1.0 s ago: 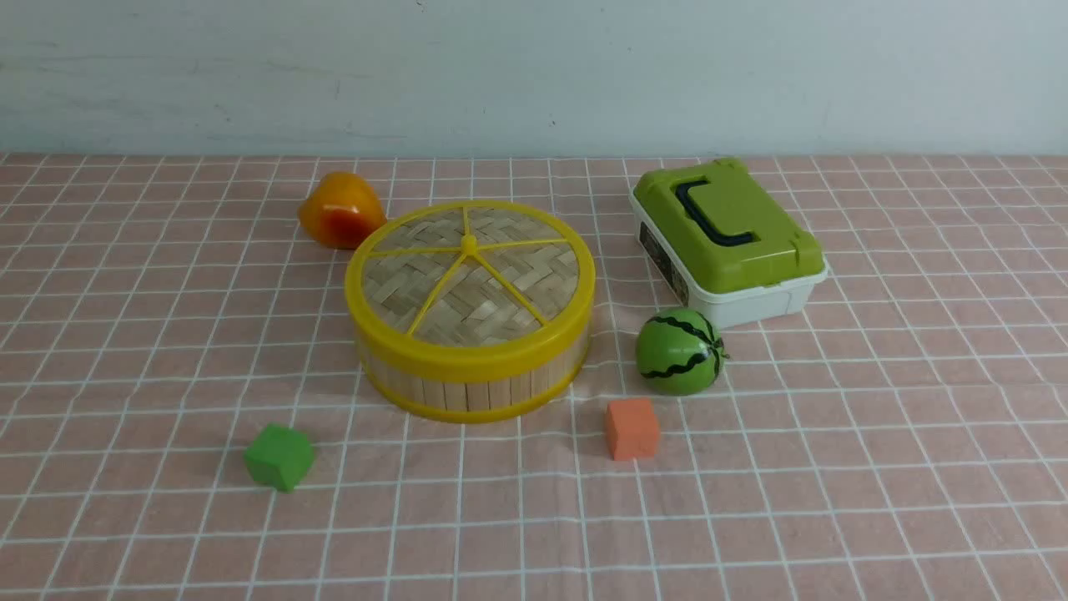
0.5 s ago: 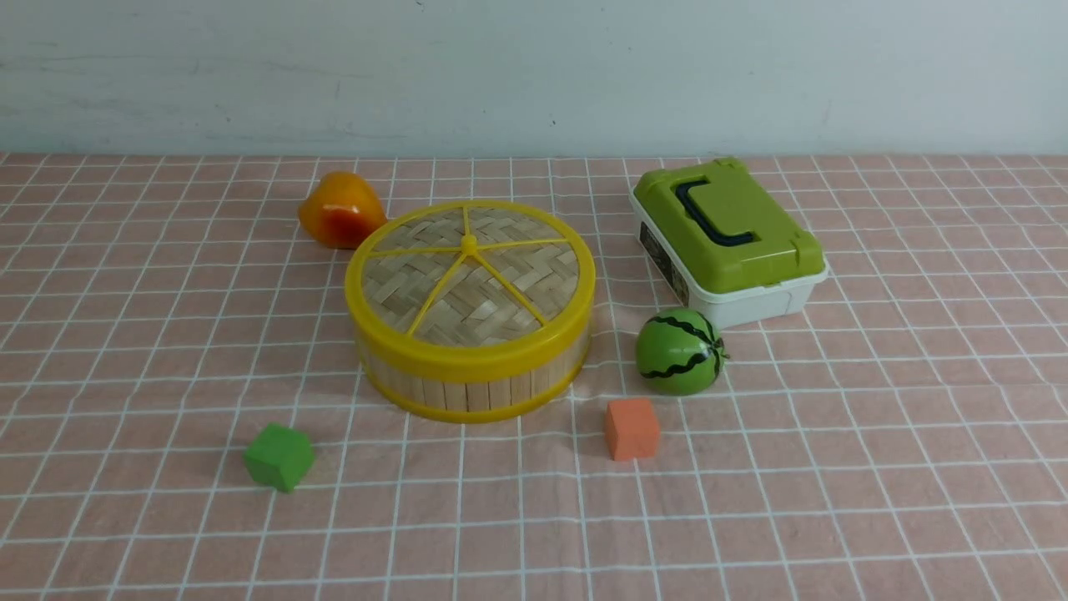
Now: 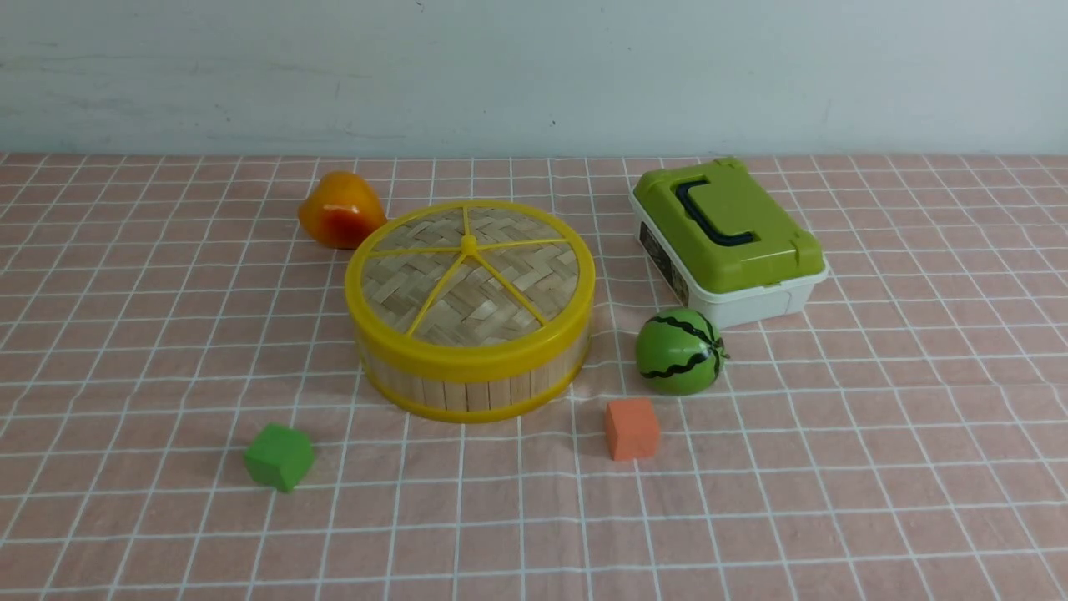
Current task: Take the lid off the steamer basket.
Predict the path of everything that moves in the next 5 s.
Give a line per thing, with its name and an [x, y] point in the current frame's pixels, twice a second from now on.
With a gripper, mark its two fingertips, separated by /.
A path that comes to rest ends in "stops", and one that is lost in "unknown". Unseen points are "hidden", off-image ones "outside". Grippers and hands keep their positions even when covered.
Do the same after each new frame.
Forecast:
yellow-rimmed woven steamer lid: [471, 280] [471, 280] [471, 280] [471, 280] [471, 280] [471, 280] [471, 280] [471, 280] [447, 239] [393, 213] [214, 254]
robot's left gripper: outside outside outside outside [293, 245]/[293, 245] [433, 189]/[433, 189] [445, 223]/[491, 233] [462, 233]/[496, 238] [464, 240]/[478, 242] [363, 58]/[380, 60] [156, 192]/[173, 192]

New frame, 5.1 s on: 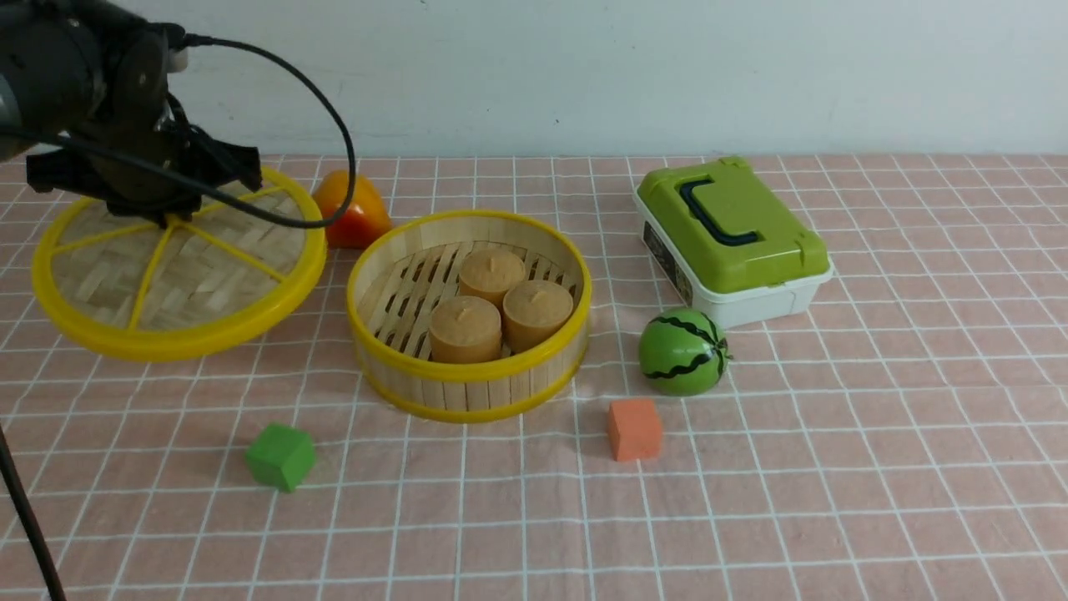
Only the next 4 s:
yellow-rimmed woven steamer lid: [179, 262] [213, 319] [222, 332] stops
robot's left gripper: [167, 211]/[184, 210] [201, 285]/[225, 283] [75, 15]/[112, 11] outside [8, 570]/[8, 570] outside outside outside outside

